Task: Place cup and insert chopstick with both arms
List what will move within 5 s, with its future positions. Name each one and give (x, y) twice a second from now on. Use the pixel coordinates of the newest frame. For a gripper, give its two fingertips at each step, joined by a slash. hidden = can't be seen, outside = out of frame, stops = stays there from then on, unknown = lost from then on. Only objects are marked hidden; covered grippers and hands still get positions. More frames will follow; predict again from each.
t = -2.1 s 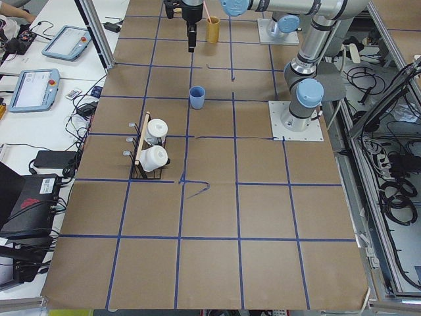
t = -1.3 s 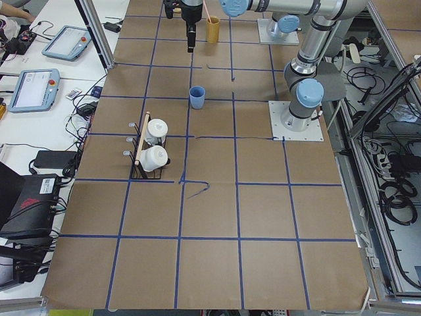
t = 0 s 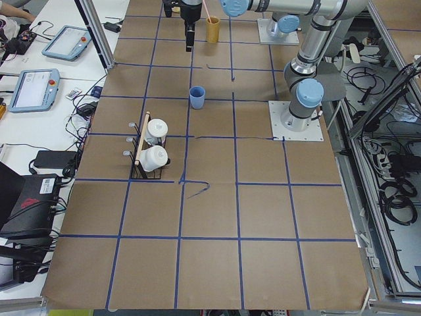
light blue cup: (197, 97) (197, 97) (197, 97) (197, 97) (197, 97) (197, 97) (197, 98) (197, 98) (195, 95) (189, 85) (185, 73)
right gripper: (189, 51)/(189, 47) (189, 50)/(189, 47) (190, 50)/(190, 47) (193, 55)/(194, 51) (195, 74)/(195, 70) (197, 93)/(197, 89) (199, 100)/(198, 95) (201, 105)/(199, 99) (200, 104)/(198, 99) (193, 91)/(192, 86) (188, 77)/(188, 73)

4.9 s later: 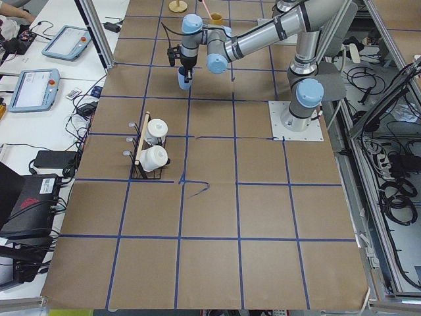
light blue cup: (185, 78) (186, 63) (187, 62) stops
pink chopstick: (210, 18) hidden hidden hidden (210, 14) (203, 14) (195, 14) (191, 20) (187, 27) (184, 34) (183, 41)
right gripper: (187, 82)/(187, 78) (189, 67)/(188, 63) (190, 65)/(189, 61) (192, 64)/(191, 59) (191, 62)/(190, 57) (184, 59)/(184, 54) (178, 56)/(178, 51) (181, 52)/(182, 48) (189, 47)/(191, 43) (195, 45)/(196, 41) (197, 45)/(198, 41)
left gripper: (201, 2)/(203, 1) outside outside outside outside outside outside outside outside (179, 14)/(182, 11) (178, 15)/(180, 12)

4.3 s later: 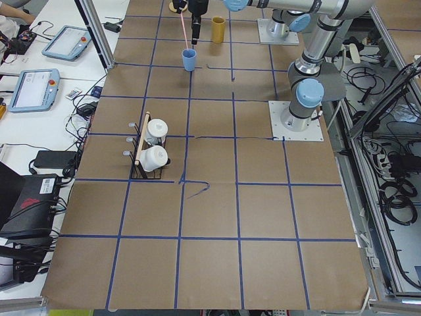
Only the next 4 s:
pink chopstick: (185, 32) (184, 38) (183, 45) (182, 51) stops

